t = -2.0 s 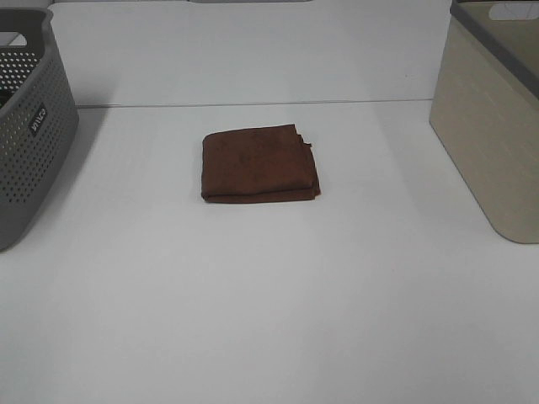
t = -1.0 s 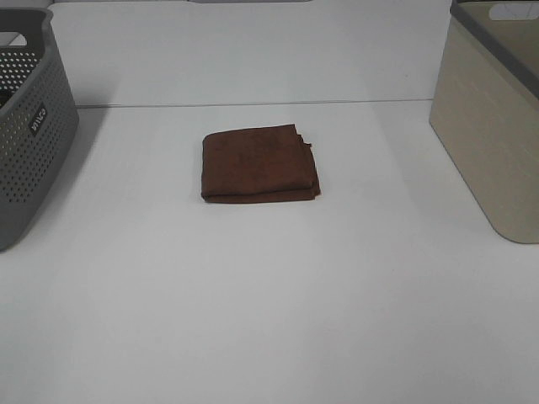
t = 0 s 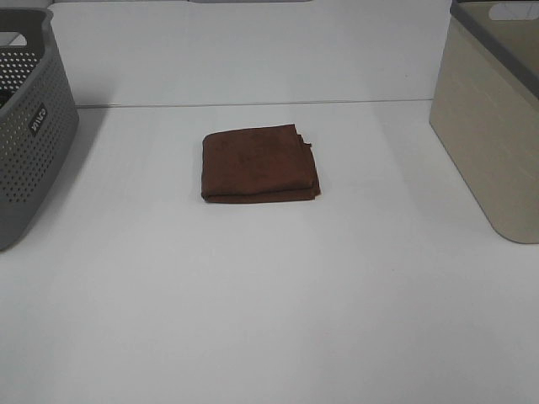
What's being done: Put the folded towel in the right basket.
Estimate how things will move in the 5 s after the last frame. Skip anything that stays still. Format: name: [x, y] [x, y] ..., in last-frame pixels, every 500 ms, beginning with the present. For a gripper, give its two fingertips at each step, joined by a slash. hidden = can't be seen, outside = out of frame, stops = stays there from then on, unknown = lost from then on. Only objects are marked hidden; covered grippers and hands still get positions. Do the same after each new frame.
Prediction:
black robot gripper: outside outside outside outside outside outside outside outside [338, 45]/[382, 45] [313, 112]/[351, 117] [296, 151]/[330, 161]

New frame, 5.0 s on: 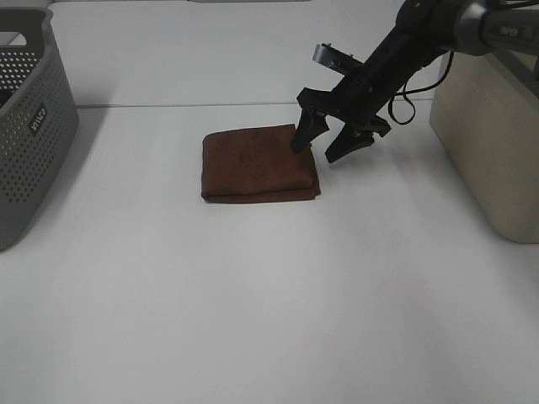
folded brown towel: [259, 165] [259, 165] [255, 165] [284, 89] [349, 35] [406, 7] hidden hidden hidden hidden hidden
black robot gripper: [296, 151]/[330, 161] [286, 159]/[317, 168] [283, 166]/[291, 166] [287, 74]/[292, 73] outside outside outside outside outside outside outside

